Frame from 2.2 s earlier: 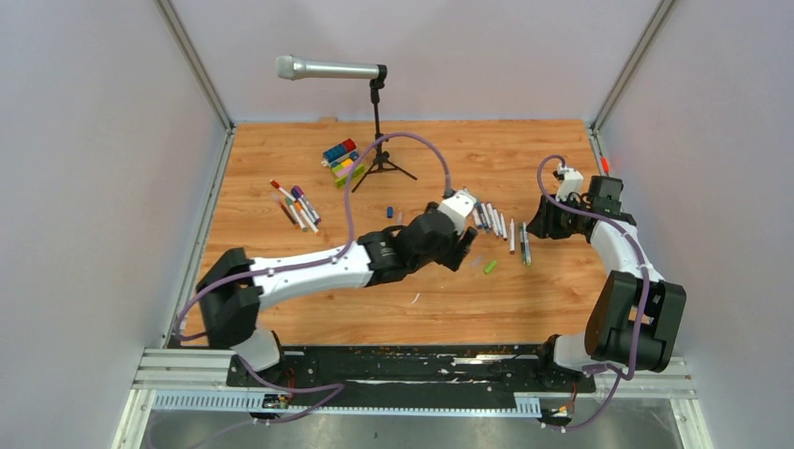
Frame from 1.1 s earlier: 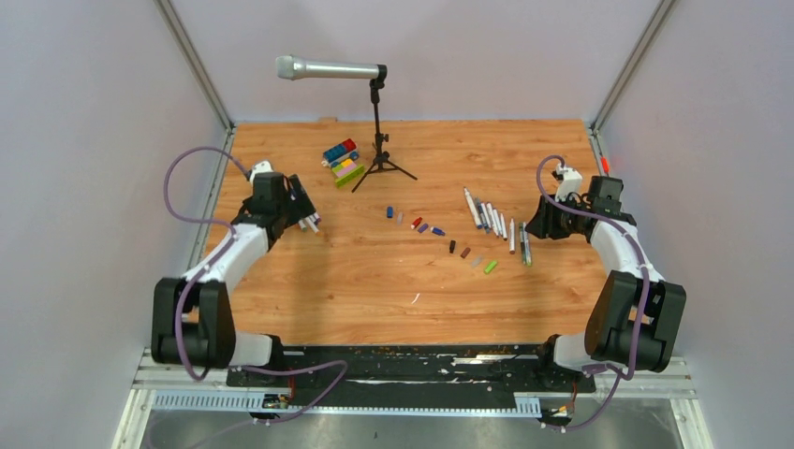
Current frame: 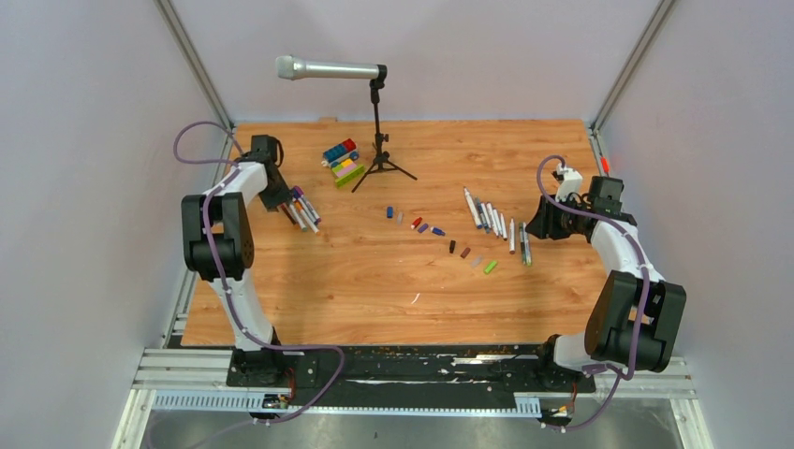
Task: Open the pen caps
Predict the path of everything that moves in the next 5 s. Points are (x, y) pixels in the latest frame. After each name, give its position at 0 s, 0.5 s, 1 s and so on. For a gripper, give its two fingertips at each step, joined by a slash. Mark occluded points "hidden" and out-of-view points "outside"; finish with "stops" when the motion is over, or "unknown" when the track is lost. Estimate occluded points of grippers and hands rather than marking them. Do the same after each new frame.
thin red pen: (287, 212) (287, 212) (277, 219) (310, 210) (376, 211) (436, 226) (459, 233) (462, 233) (463, 237) (463, 240) (458, 245)
clear pen cap: hidden hidden hidden (314, 182) (373, 181) (434, 197) (456, 206) (458, 206) (457, 210) (458, 215) (436, 210)
robot's left gripper: (278, 210)/(286, 205) (281, 215)/(286, 212) (276, 219)/(276, 219) (302, 205)/(302, 205) (378, 209)/(378, 209) (440, 226)/(440, 226) (463, 235)/(463, 235) (467, 235)/(467, 235) (449, 217)/(461, 220) (458, 209)/(465, 212) (459, 208)/(459, 208)
robot's right gripper: (527, 228)/(535, 227) (527, 228)/(535, 227) (528, 226)/(537, 225) (518, 221)/(526, 218) (496, 238)/(500, 231) (476, 253)/(477, 240) (464, 258)/(464, 246) (460, 250)/(461, 249) (460, 254)/(460, 253) stops

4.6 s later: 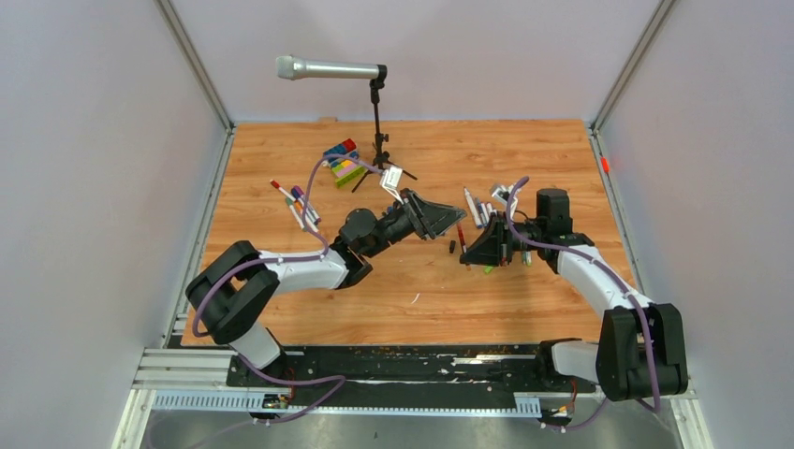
thin red pen: (463, 241) (457, 246) (452, 250) (447, 255) (486, 248) (526, 241) (542, 239) (541, 243) stops
clear pen cap: (458, 216) (432, 209) (405, 203) (379, 196) (415, 228) (453, 261) (489, 281) hidden hidden hidden (501, 280)
robot's left gripper: (460, 210)/(466, 212) (454, 205)/(454, 205) (385, 121)/(385, 121) (380, 190)/(380, 190) (383, 232)/(383, 232) (439, 262)/(439, 262) (493, 283)/(493, 283) (509, 283)/(509, 283) (506, 279)/(508, 281) (501, 276)/(509, 281) (452, 235)/(478, 251)
robot's right gripper: (459, 258)/(459, 257) (454, 258)/(454, 257) (442, 277)/(442, 276) (451, 272)/(451, 270) (492, 247)/(493, 246) (538, 244)/(540, 244) (540, 252)/(542, 252) (539, 254)/(541, 254) (537, 254)/(542, 254) (536, 254)/(542, 254) (534, 246)/(541, 247)

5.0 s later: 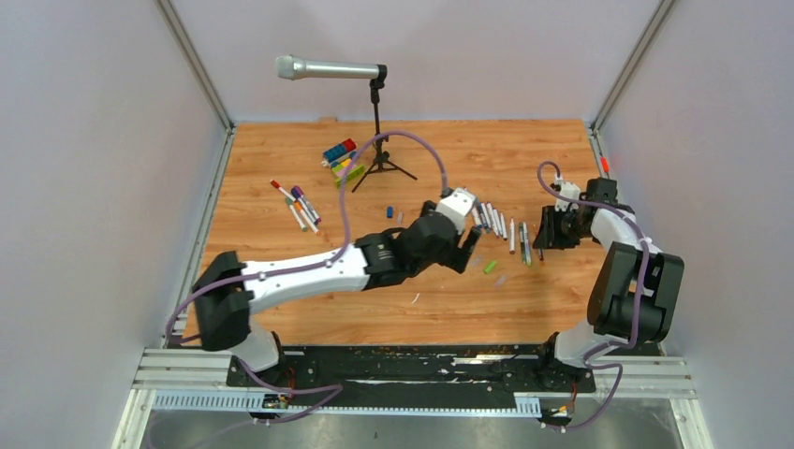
white marker with green tip: (296, 217) (296, 217) hidden hidden (296, 217) (295, 216) (290, 220) (319, 229) (386, 233) (451, 244) (464, 252)
green marker cap: (288, 202) (288, 202) hidden hidden hidden hidden hidden (340, 205) (383, 209) (452, 218) (465, 226)
robot's left gripper: (445, 232)/(473, 249) (323, 225)/(357, 225) (296, 238)/(323, 224) (294, 222)/(303, 217) (293, 219)/(297, 217) (293, 220)/(298, 218) (292, 221)/(292, 221) (310, 226)/(310, 226) (393, 238)/(393, 238) (455, 247)/(455, 247) (472, 261)/(472, 261)
robot's right gripper: (534, 246)/(541, 246) (524, 234)/(531, 232) (521, 234)/(528, 232) (520, 235)/(527, 232) (520, 235)/(527, 232) (520, 235)/(527, 232) (520, 235)/(526, 232) (516, 232)/(521, 229) (488, 256)/(490, 239) (474, 258)/(473, 243) (467, 255)/(466, 242)

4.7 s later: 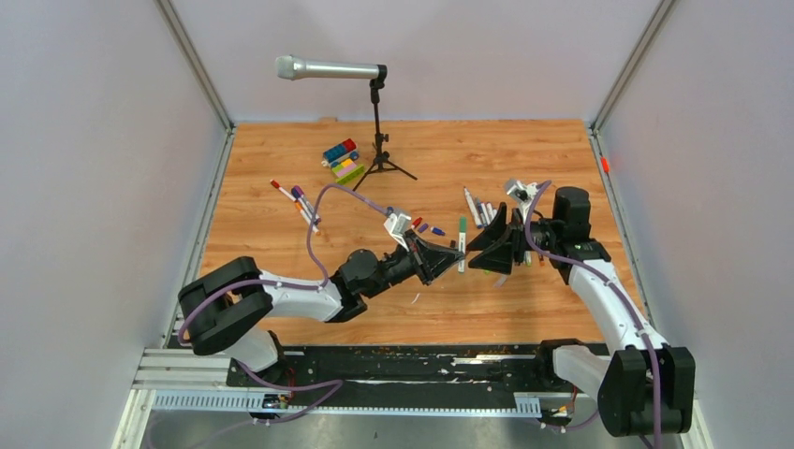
white marker with green tip: (462, 251) (465, 253) (469, 255) (470, 260) (469, 267) (467, 272) (453, 273) (436, 273) (403, 271) (392, 287) (395, 284)
green marker cap: (463, 224) (466, 227) (469, 230) (470, 236) (470, 242) (460, 243) (402, 223) (352, 206) hidden (346, 282) (347, 283)
robot's left gripper: (464, 254)/(464, 254) (474, 262)/(474, 262) (471, 256)/(475, 259) (448, 231)/(459, 248) (470, 237)/(476, 247) (474, 238)/(474, 238) (384, 132)/(384, 132) (350, 216)/(350, 216) (342, 273)/(342, 273) (345, 279)/(346, 278) (340, 280)/(350, 277)
robot's right gripper: (468, 262)/(466, 247) (466, 252)/(465, 242) (463, 249)/(463, 247) (464, 262)/(463, 260) (463, 266)/(462, 264) (460, 268)/(459, 266) (441, 289)/(440, 287) (430, 269)/(430, 267) (396, 267)/(399, 266) (388, 283)/(390, 282) (387, 281)/(396, 277)

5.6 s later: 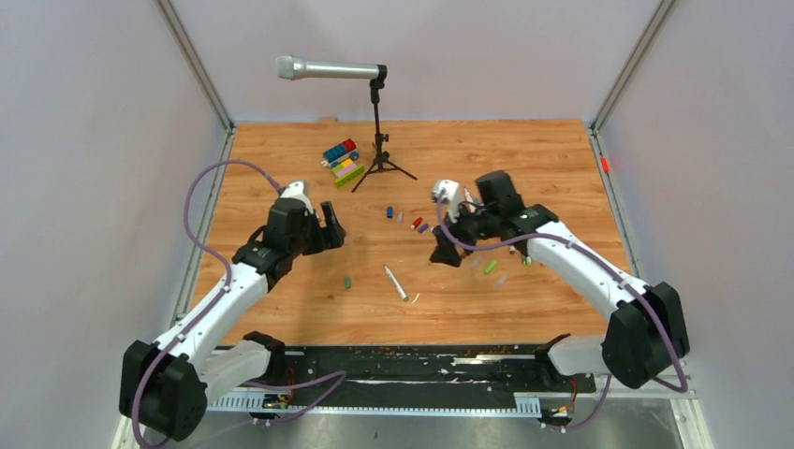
white marker with orange tip: hidden (308, 220) (308, 220) (308, 220) (306, 221) (302, 225) (304, 236) (351, 240) (398, 244) (438, 248) (443, 249)
orange marker cap: hidden hidden hidden hidden hidden hidden hidden hidden (394, 218) (435, 220) (440, 221)
robot's left gripper: (314, 239)/(343, 232) (293, 232)/(314, 219) (299, 213)/(306, 209) (300, 215)/(306, 212) (302, 219)/(306, 217) (298, 222)/(301, 221) (296, 233)/(296, 233) (335, 227)/(335, 227) (397, 237)/(397, 237) (440, 238)/(440, 238) (443, 238)/(444, 239)
robot's right gripper: (430, 259)/(439, 239) (463, 256)/(473, 237) (463, 257)/(473, 238) (464, 257)/(473, 237) (464, 257)/(474, 237) (465, 256)/(474, 237) (465, 257)/(473, 238) (460, 269)/(461, 249) (445, 273)/(443, 255) (436, 270)/(436, 258) (434, 259)/(434, 258)

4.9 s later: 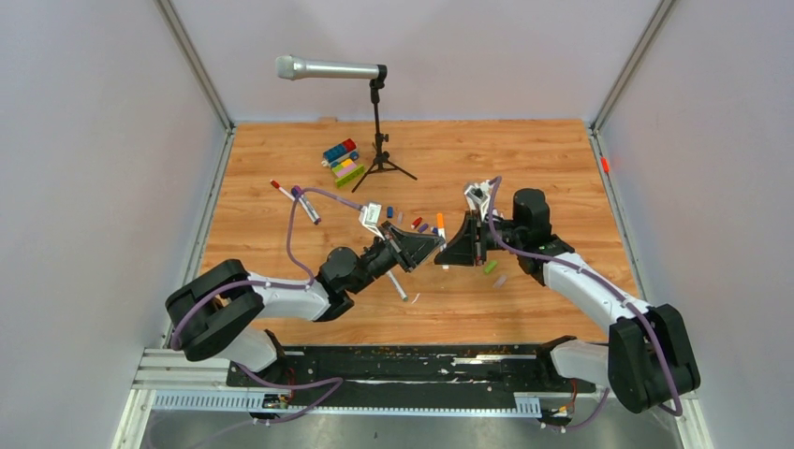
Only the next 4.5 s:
white marker with orange tip: (443, 248) (443, 252) (442, 253) (427, 270) (423, 270) (418, 272) (412, 276) (407, 279) stops
orange marker cap: (440, 221) (439, 226) (439, 228) hidden hidden hidden hidden hidden (360, 285) (360, 285)
robot's left gripper: (444, 239)/(444, 239) (440, 218)/(447, 222) (448, 223)/(448, 223) (369, 118)/(369, 118) (363, 162)/(363, 162) (353, 247)/(353, 247) (354, 280)/(354, 280) (357, 286)/(359, 285) (357, 285)/(363, 283) (348, 276)/(365, 271)
robot's right gripper: (434, 259)/(434, 258) (434, 264)/(434, 262) (434, 266)/(433, 264) (421, 285)/(421, 283) (422, 286)/(422, 283) (410, 286)/(412, 284) (410, 290)/(413, 288) (410, 288)/(413, 286) stops

